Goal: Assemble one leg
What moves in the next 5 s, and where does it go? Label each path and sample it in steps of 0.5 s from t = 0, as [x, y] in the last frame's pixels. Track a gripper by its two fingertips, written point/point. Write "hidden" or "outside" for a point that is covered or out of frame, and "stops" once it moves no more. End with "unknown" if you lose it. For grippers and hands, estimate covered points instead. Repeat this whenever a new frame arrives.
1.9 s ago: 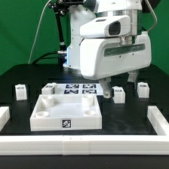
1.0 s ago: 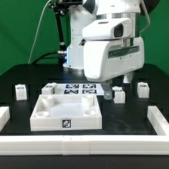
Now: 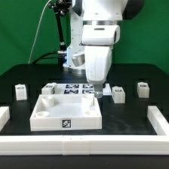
white square tabletop: [67, 111] [67, 111] [67, 111] [67, 111] [66, 110] [66, 110] [66, 110] [80, 112] [104, 119] [117, 121] [118, 122]
gripper: [100, 97]/[104, 90] [82, 93]/[81, 85] [79, 95]/[79, 87] [74, 102]/[74, 93] [74, 102]/[75, 97] [74, 100]/[74, 99] [74, 100]/[74, 99] [91, 102]/[91, 102] [112, 109]/[112, 108] [122, 110]/[122, 109] [123, 109]/[123, 108]

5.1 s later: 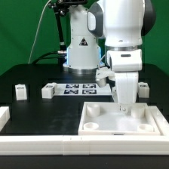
gripper: [124, 111]/[123, 107] [124, 114]/[122, 104] [125, 110]/[123, 100] [121, 93]/[121, 85] [118, 93]/[125, 86] [123, 89]/[142, 85] [124, 88]/[147, 86] [137, 86]/[159, 85] [132, 86]/[154, 85] [132, 87]/[154, 86] [131, 90]/[152, 89]

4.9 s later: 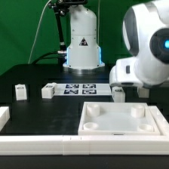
white table leg with tags: [143, 90] [143, 90] [141, 90] [141, 90] [138, 74] [142, 74] [142, 72] [139, 73] [136, 75] [137, 86] [139, 94]
gripper: [131, 88]/[152, 88] [131, 90]/[151, 90] [136, 90]/[146, 90] [136, 90]/[145, 90] [134, 74]/[143, 74] [136, 76]/[146, 76] [135, 71]/[146, 70] [137, 73]/[148, 72] [130, 73]/[141, 72] [128, 82]/[140, 80] [134, 92]/[147, 90]

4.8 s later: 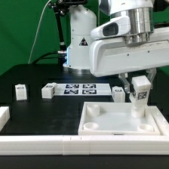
white table leg with tags: [140, 93] [139, 96] [140, 99] [144, 105] [147, 111] [149, 113] stops
gripper: [132, 91]/[144, 89] [134, 93]/[147, 91] [130, 96]/[144, 94] [136, 102]/[149, 100] [139, 109]/[152, 107] [140, 111]/[153, 110] [132, 113]/[161, 109] [133, 103]/[163, 99] [137, 102]/[167, 96] [136, 102]/[166, 95] [132, 102]/[164, 97]

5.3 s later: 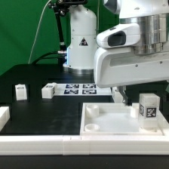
gripper: [131, 105]/[163, 101] [141, 104]/[156, 102] [141, 104]/[156, 102] [142, 103]/[156, 104] [147, 102]/[156, 106] [137, 101]/[165, 105] [133, 106]/[167, 105] [140, 107]/[160, 105] [143, 107]/[158, 106] [145, 106]/[158, 109] [146, 105]/[158, 110]

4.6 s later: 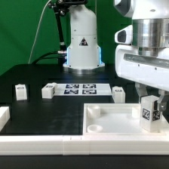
gripper: [146, 105]/[158, 109] [145, 105]/[158, 110] [138, 105]/outside [140, 107]/outside [137, 109]/[167, 106] [146, 108]/[159, 107] [143, 107]/[158, 109] [144, 107]/[154, 110] [140, 104]/[162, 112] [138, 106]/outside [136, 108]/outside

